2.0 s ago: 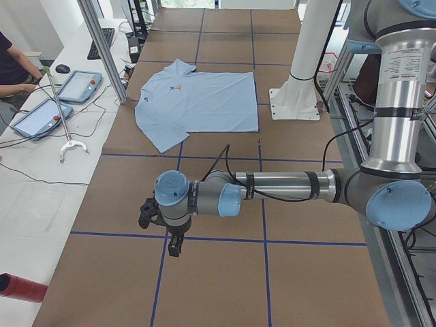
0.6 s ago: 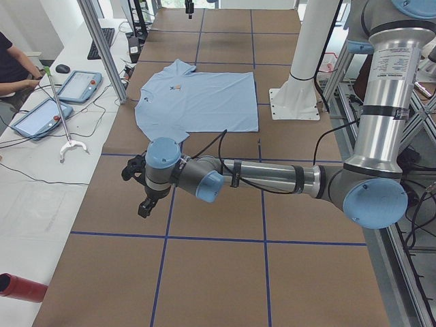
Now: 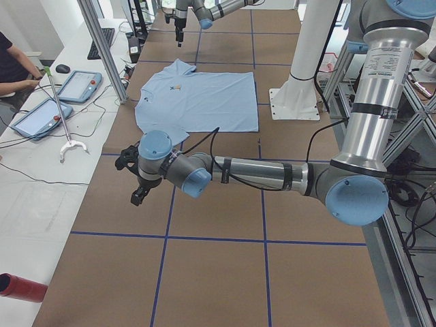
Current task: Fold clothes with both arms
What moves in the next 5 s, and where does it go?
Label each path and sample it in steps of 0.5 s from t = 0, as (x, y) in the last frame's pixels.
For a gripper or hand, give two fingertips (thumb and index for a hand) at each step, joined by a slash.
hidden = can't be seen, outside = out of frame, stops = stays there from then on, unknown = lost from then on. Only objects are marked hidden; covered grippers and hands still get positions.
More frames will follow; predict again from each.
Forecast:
robot's left gripper: (140, 201)/(155, 183) (139, 199)/(153, 180) (139, 198)/(153, 180) (139, 198)/(153, 180) (142, 195)/(156, 176) (142, 194)/(156, 174) (143, 195)/(156, 175) (143, 195)/(156, 176) (142, 193)/(156, 174) (140, 189)/(153, 170) (138, 171)/(148, 153)
robot's right gripper: (180, 48)/(178, 42) (178, 61)/(176, 54) (177, 63)/(177, 57) (179, 64)/(178, 59) (180, 65)/(179, 61) (178, 64)/(178, 64) (176, 63)/(176, 63) (174, 72)/(174, 72) (170, 82)/(170, 82) (169, 84)/(169, 82) (171, 83)/(171, 74)

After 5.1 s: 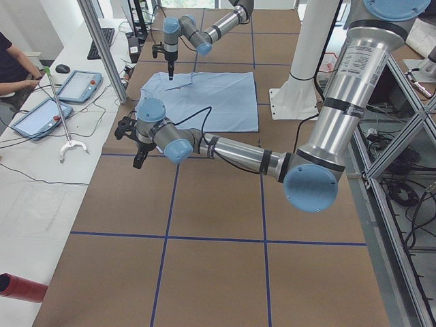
robot's left gripper: (139, 167)/(148, 149) (152, 151)/(156, 136) (161, 151)/(163, 137) (161, 155)/(163, 142) (161, 155)/(163, 143) (161, 154)/(163, 144) (162, 149)/(162, 147) (165, 133)/(165, 133) (162, 109)/(162, 108) (166, 105)/(166, 103) (166, 104)/(166, 92)
robot's right gripper: (172, 81)/(171, 72) (176, 65)/(177, 56) (175, 59)/(177, 51) (175, 60)/(177, 51) (175, 60)/(177, 51) stops

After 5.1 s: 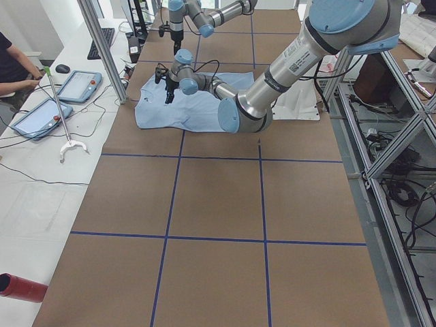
robot's left gripper: (167, 104)/(167, 91) (182, 109)/(182, 96) (197, 112)/(197, 98) (201, 111)/(202, 97) (202, 111)/(203, 96) (202, 111)/(203, 96) (202, 111)/(203, 96) (202, 110)/(203, 96) (202, 110)/(203, 96) (218, 121)/(218, 107) (249, 129)/(245, 117)
robot's right gripper: (178, 62)/(180, 54) (199, 64)/(201, 58) (234, 71)/(235, 64) (249, 76)/(250, 69) (251, 77)/(252, 70) (252, 77)/(252, 72) (252, 77)/(253, 72) (252, 76)/(253, 73) (253, 74)/(253, 74) (252, 73)/(252, 73) (250, 70)/(250, 70)

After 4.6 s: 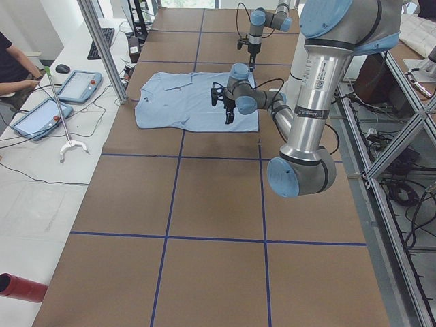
light blue T-shirt: (198, 102) (198, 102) (198, 102) (198, 102) (198, 102) (198, 102) (201, 102) (208, 102) (216, 101) (221, 101) (213, 102)
robot's left gripper: (228, 124)/(227, 110) (254, 131)/(249, 119) (259, 134)/(253, 122) (259, 135)/(254, 124) (259, 134)/(255, 126) (258, 133)/(255, 129) (257, 129)/(256, 129) (264, 126)/(263, 126) (279, 119)/(278, 119) (282, 109)/(282, 109) (265, 107)/(264, 106)
robot's right gripper: (251, 72)/(251, 72) (249, 70)/(250, 70) (248, 69)/(248, 69) (248, 69)/(248, 69) (247, 68)/(247, 68) (247, 68)/(247, 67) (246, 67)/(247, 67) (251, 63)/(251, 62) (264, 58)/(264, 58) (270, 55)/(270, 55) (248, 58)/(249, 58)

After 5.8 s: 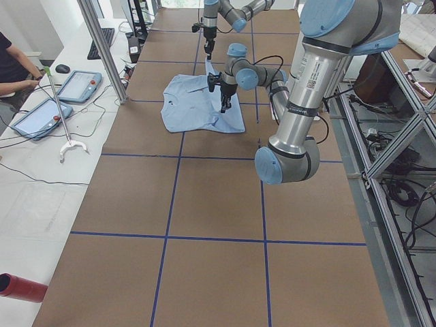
robot's left gripper: (221, 113)/(221, 113) (200, 115)/(200, 115) (184, 124)/(184, 124) (178, 127)/(178, 127) (174, 126)/(174, 125) (171, 127)/(171, 127) (170, 125)/(170, 125) (171, 127)/(170, 117) (172, 123)/(171, 111) (175, 119)/(173, 106) (176, 119)/(173, 107)
robot's right gripper: (209, 60)/(209, 60) (192, 60)/(192, 60) (179, 66)/(179, 66) (177, 68)/(177, 68) (174, 68)/(174, 68) (173, 68)/(173, 68) (173, 69)/(173, 69) (172, 71)/(175, 68) (185, 69)/(189, 65) (206, 71)/(209, 66) (211, 74)/(214, 69)

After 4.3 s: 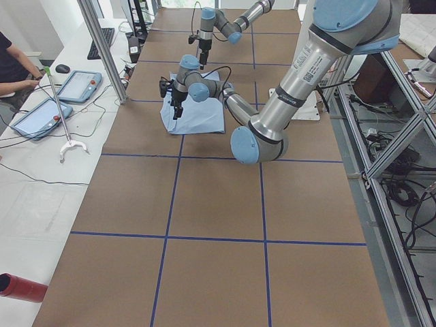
light blue T-shirt: (193, 103) (194, 103) (199, 100) (204, 97) (211, 94) (219, 93) (228, 91) (234, 90) stops
hand on the left: (37, 82)/(38, 86) (37, 82)/(38, 86) (37, 82)/(38, 86) (37, 82)/(38, 86) (37, 82)/(38, 86) (37, 82)/(38, 86) (37, 82)/(38, 86) (37, 82)/(38, 86) (36, 80)/(38, 84) (33, 70)/(36, 74) (29, 60)/(34, 65)
robot's left gripper: (175, 119)/(173, 107) (176, 119)/(173, 107) (176, 119)/(173, 106) (175, 118)/(173, 105) (176, 118)/(173, 105) (177, 118)/(174, 105) (188, 116)/(185, 103) (219, 119)/(213, 107) (231, 120)/(224, 111) (234, 122)/(228, 114) (235, 123)/(229, 116)
robot's right gripper: (202, 70)/(205, 66) (211, 73)/(213, 68) (213, 75)/(214, 72) (219, 73)/(219, 73) (248, 67)/(248, 67) (275, 68)/(275, 68) (268, 70)/(267, 67) (243, 65)/(243, 62) (236, 64)/(236, 62) stops

